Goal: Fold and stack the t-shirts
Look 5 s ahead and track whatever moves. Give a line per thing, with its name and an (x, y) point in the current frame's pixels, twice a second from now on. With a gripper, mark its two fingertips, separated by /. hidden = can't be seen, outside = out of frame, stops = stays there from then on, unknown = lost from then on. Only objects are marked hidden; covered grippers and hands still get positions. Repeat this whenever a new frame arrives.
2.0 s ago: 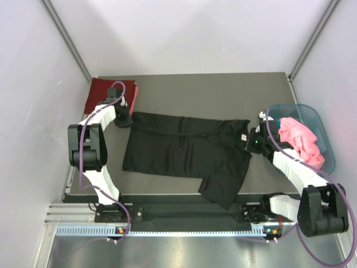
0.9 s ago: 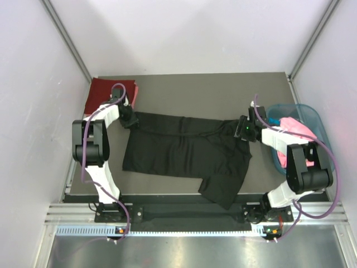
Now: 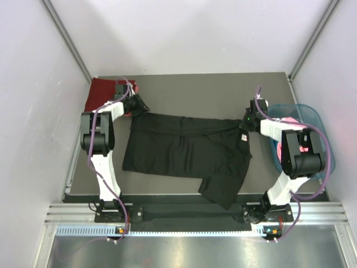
robot's left gripper: (146, 112)/(149, 110) (142, 110)/(145, 108) (140, 109)/(143, 107) (136, 119)/(140, 117) (136, 120)/(140, 118) (136, 120)/(139, 118) (130, 123)/(134, 121) (131, 127)/(135, 125) (132, 127)/(135, 125) (135, 125)/(135, 125) (135, 125)/(135, 125)
robot's right gripper: (241, 126)/(243, 127) (243, 124)/(245, 124) (241, 117)/(246, 118) (219, 129)/(225, 128) (218, 131)/(220, 131) (211, 136)/(211, 136) (210, 151)/(211, 151) (223, 141)/(230, 142) (235, 151)/(242, 153) (236, 154)/(241, 156) (238, 152)/(238, 152)

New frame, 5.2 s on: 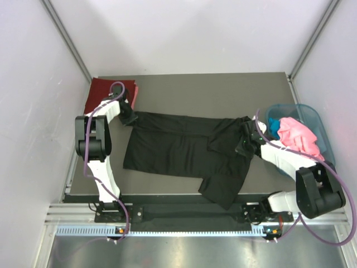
robot's left gripper: (135, 125)/(135, 125) (135, 125)/(135, 125) (135, 125)/(135, 125) (134, 125)/(134, 125) (134, 125)/(134, 125) (132, 120)/(137, 117) (146, 117)/(150, 114) (146, 115)/(150, 112) (145, 113)/(149, 111) (144, 114)/(148, 111) (141, 114)/(146, 111)
robot's right gripper: (239, 151)/(239, 151) (236, 152)/(238, 154) (238, 153)/(238, 153) (242, 154)/(242, 154) (240, 159)/(241, 160) (243, 142)/(248, 145) (242, 127)/(246, 128) (247, 128)/(247, 128) (247, 131)/(249, 132) (244, 120)/(244, 120) (244, 125)/(244, 125)

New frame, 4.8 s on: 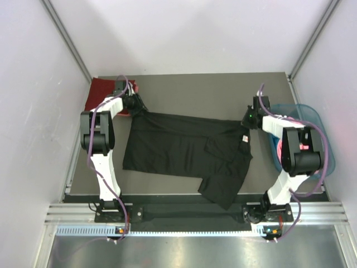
black t-shirt: (191, 152) (191, 151) (191, 151) (191, 151) (191, 151) (191, 151) (191, 151) (191, 150) (191, 150) (191, 148) (190, 143)
robot's left gripper: (143, 114)/(147, 111) (141, 112)/(146, 109) (138, 112)/(143, 110) (121, 127)/(127, 123) (120, 144)/(127, 138) (119, 143)/(125, 137) (119, 147)/(125, 142) (126, 165)/(131, 159) (121, 166)/(127, 160) (126, 166)/(126, 166) (125, 155)/(125, 155)
robot's right gripper: (242, 125)/(242, 125) (244, 123)/(245, 123) (239, 117)/(246, 120) (233, 174)/(241, 179) (228, 195)/(236, 200) (221, 204)/(226, 208) (221, 198)/(221, 198) (226, 190)/(226, 190) (228, 187)/(228, 187) (229, 185)/(229, 185) (241, 166)/(241, 166)

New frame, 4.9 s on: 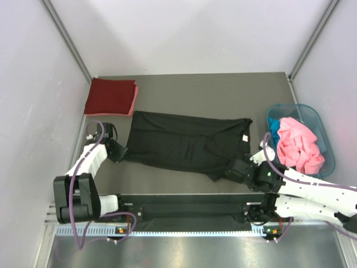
black t-shirt: (190, 144) (189, 137) (189, 137) (190, 137) (190, 136) (190, 136) (190, 136) (190, 136) (191, 137) (189, 139) (189, 139)
robot's left gripper: (125, 157)/(125, 157) (126, 142)/(126, 142) (132, 132)/(132, 132) (133, 129)/(133, 129) (130, 130)/(134, 128) (121, 130)/(129, 126) (132, 146)/(139, 141) (131, 144)/(137, 140) (132, 142)/(132, 142) (127, 147)/(130, 146) (133, 131)/(138, 127)
robot's right gripper: (238, 169)/(238, 169) (249, 149)/(249, 149) (244, 143)/(244, 143) (245, 140)/(245, 140) (242, 133)/(242, 133) (239, 122)/(246, 123) (236, 154)/(242, 156) (238, 163)/(243, 165) (247, 164)/(247, 164) (247, 166)/(250, 167) (234, 151)/(240, 154)

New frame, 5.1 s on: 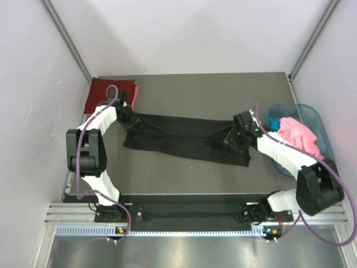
robot's left gripper: (136, 130)/(141, 126) (130, 134)/(134, 130) (127, 127)/(132, 123) (128, 119)/(133, 116) (129, 122)/(134, 119) (128, 126)/(133, 122) (128, 130)/(133, 126) (128, 130)/(133, 126) (128, 129)/(133, 126) (128, 129)/(133, 126) (134, 133)/(139, 130)
robot's right gripper: (225, 144)/(232, 149) (215, 139)/(221, 145) (216, 139)/(221, 145) (217, 142)/(222, 148) (216, 140)/(217, 142) (211, 130)/(213, 132) (212, 124)/(217, 128) (215, 134)/(215, 134) (210, 131)/(210, 131) (208, 128)/(211, 130) (227, 124)/(232, 126)

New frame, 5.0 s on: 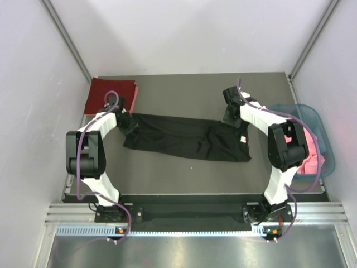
robot's left gripper: (135, 134)/(139, 130) (138, 135)/(142, 132) (137, 135)/(141, 132) (138, 135)/(141, 132) (137, 135)/(141, 132) (135, 135)/(139, 131) (134, 134)/(138, 130) (127, 138)/(131, 135) (119, 151)/(122, 148) (117, 147)/(121, 143) (122, 144)/(127, 140)
robot's right gripper: (226, 124)/(231, 126) (227, 127)/(233, 128) (227, 127)/(232, 127) (230, 125)/(235, 125) (231, 125)/(231, 125) (237, 121)/(237, 121) (236, 122)/(242, 122) (229, 137)/(231, 137) (231, 146)/(234, 146) (230, 133)/(232, 134) (236, 132)/(238, 132)

